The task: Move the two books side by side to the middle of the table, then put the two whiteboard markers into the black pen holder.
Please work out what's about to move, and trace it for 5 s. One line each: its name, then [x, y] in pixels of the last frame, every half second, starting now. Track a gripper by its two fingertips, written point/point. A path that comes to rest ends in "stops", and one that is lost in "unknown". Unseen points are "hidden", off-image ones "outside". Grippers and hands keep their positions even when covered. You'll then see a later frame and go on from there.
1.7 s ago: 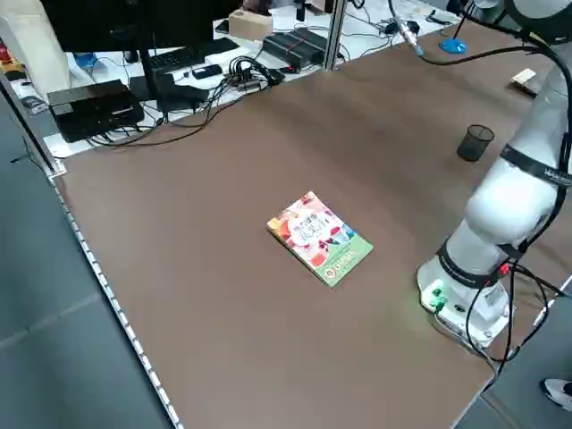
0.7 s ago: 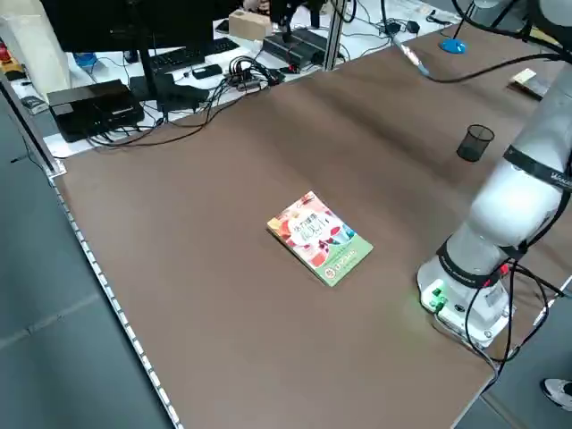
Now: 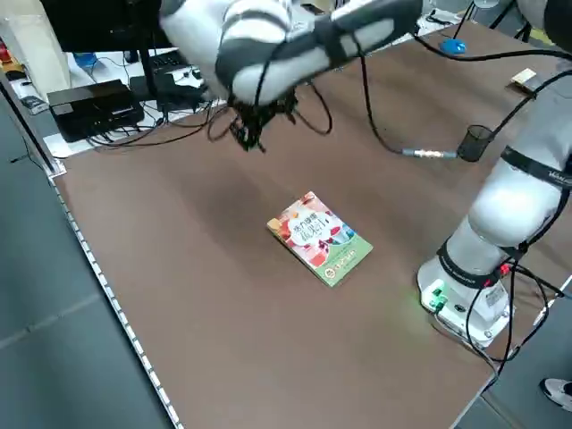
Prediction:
colorful pink and green book: [320, 239] [320, 239] [320, 239] [320, 239] [320, 239] [320, 239] [320, 239] [323, 239] [329, 240] [332, 215] [333, 183]
left gripper: [263, 151]/[294, 123] [258, 184]/[287, 158] [254, 217]/[279, 192] [259, 236]/[279, 212] [268, 243]/[283, 219] [274, 241]/[286, 219] [279, 240]/[289, 220] [285, 238]/[293, 221] [292, 234]/[296, 225] [295, 206]/[299, 198] [298, 172]/[301, 165]
right gripper: outside outside [524, 52]/[536, 50] [521, 59]/[534, 55] [519, 66]/[531, 60] [521, 68]/[532, 61] [523, 70]/[532, 63] [524, 72]/[532, 65] [523, 75]/[531, 67] [523, 76]/[529, 69] [522, 77]/[528, 72]

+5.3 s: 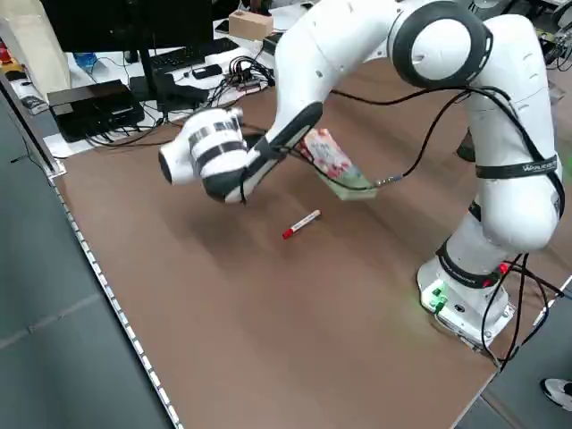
colorful pink and green book: [333, 164] [352, 132] [371, 100] [387, 78] [390, 91] [394, 105] [395, 111] [394, 113] stops
left gripper: [299, 152]/[303, 145] [322, 121]/[325, 114] [344, 89]/[348, 83] [362, 68]/[366, 62] [365, 85]/[369, 79] [367, 102]/[372, 96] [362, 105]/[371, 99] [352, 99]/[368, 92] [341, 93]/[366, 85] [324, 74]/[353, 66] [302, 48]/[334, 40]
right gripper: [522, 78]/[526, 73] [513, 66]/[517, 62] [503, 54]/[508, 50] [492, 46]/[497, 42] [473, 52]/[478, 48] [454, 58]/[459, 54] [443, 62]/[447, 59] [436, 66]/[440, 63] [429, 70]/[434, 66] [423, 74]/[427, 70] [417, 77]/[421, 73]

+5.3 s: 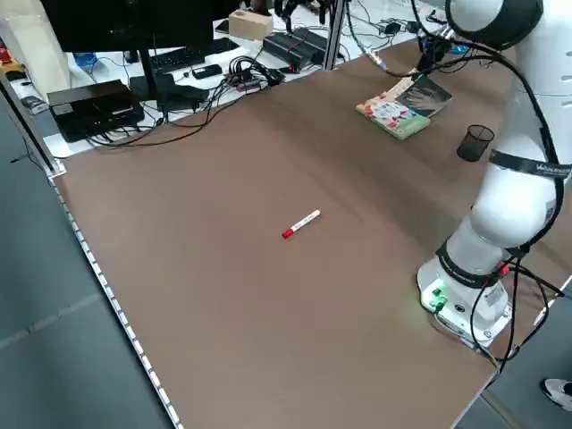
white marker with red cap: [301, 223] [301, 223] [301, 223] [301, 223] [301, 223] [301, 223] [301, 223] [301, 223] [300, 222] [301, 213] [315, 177]
left gripper: [290, 32]/[323, 24] [296, 27]/[326, 17] [299, 31]/[329, 20] [301, 47]/[328, 35] [297, 101]/[308, 90] [292, 156]/[289, 145] [296, 186]/[291, 175] [300, 217]/[292, 205] [300, 228]/[293, 219] [300, 220]/[295, 213] [313, 183]/[308, 177]
right gripper: [414, 80]/[417, 75] [412, 81]/[416, 76] [417, 75]/[421, 68] [423, 68]/[426, 61] outside outside outside outside outside outside outside

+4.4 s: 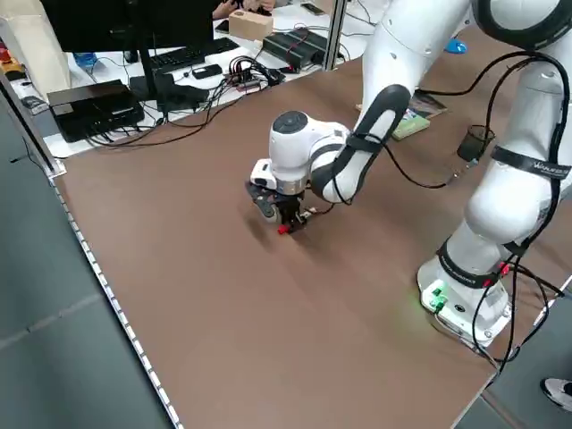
white marker with red cap: [298, 221] [312, 184] [326, 147] [343, 114] [364, 88] [395, 88] [426, 89] [450, 99] [463, 123] [471, 126] [475, 115]
left gripper: [298, 227]/[292, 221] [310, 190]/[306, 184] [323, 153]/[319, 148] [338, 120]/[335, 115] [357, 91]/[354, 86] [387, 89]/[385, 84] [418, 88]/[416, 82] [442, 95]/[441, 90] [457, 117]/[457, 111] [465, 120]/[465, 114] [469, 109]/[468, 104]
right gripper: outside outside outside [531, 58]/[543, 66] [534, 64]/[540, 69] [533, 71]/[539, 76] [531, 77]/[538, 83] [530, 81]/[537, 88] stops

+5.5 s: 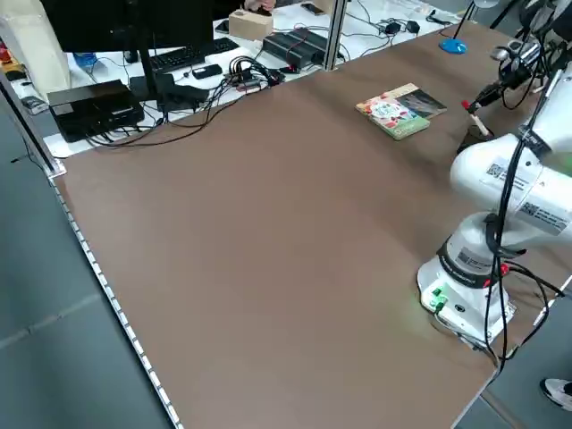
white marker with red cap: [476, 119] [476, 128] [476, 138] stops
white marker with red cap: hidden hidden hidden hidden hidden hidden hidden [504, 48] [501, 71] [498, 99] [494, 113]
left gripper: [471, 113]/[470, 107] [474, 112]/[471, 106] [477, 111]/[473, 104] [443, 82]/[440, 75] [401, 46]/[398, 40] [362, 17]/[362, 11] [337, 16]/[349, 9] [312, 15]/[337, 7] [310, 15]/[338, 7] stops
right gripper: [534, 79]/[538, 84] [535, 74]/[539, 80] [536, 70]/[540, 75] [535, 59]/[539, 65] [534, 47]/[537, 53] [531, 38]/[535, 43] [523, 38]/[526, 43] [515, 39]/[518, 44] [510, 62]/[513, 66] [506, 90]/[509, 94] [502, 104]/[506, 109]

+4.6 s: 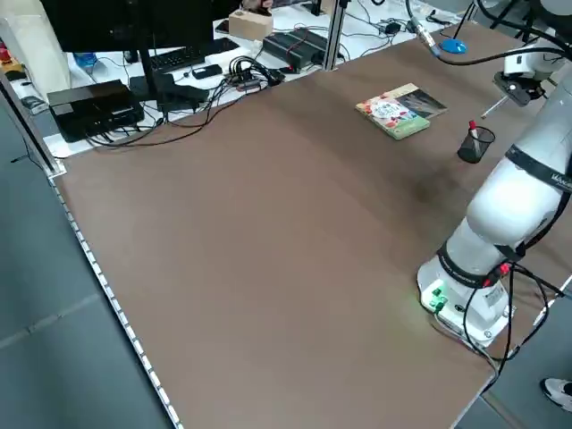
white marker with red cap: [497, 105] [493, 115] [490, 119] [486, 123] [482, 130] [480, 137] stops
right gripper: [505, 96]/[509, 100] [501, 106]/[505, 111] [497, 110]/[501, 115] [493, 114]/[497, 119] [488, 122]/[492, 126] [487, 120]/[497, 127] outside outside outside outside outside

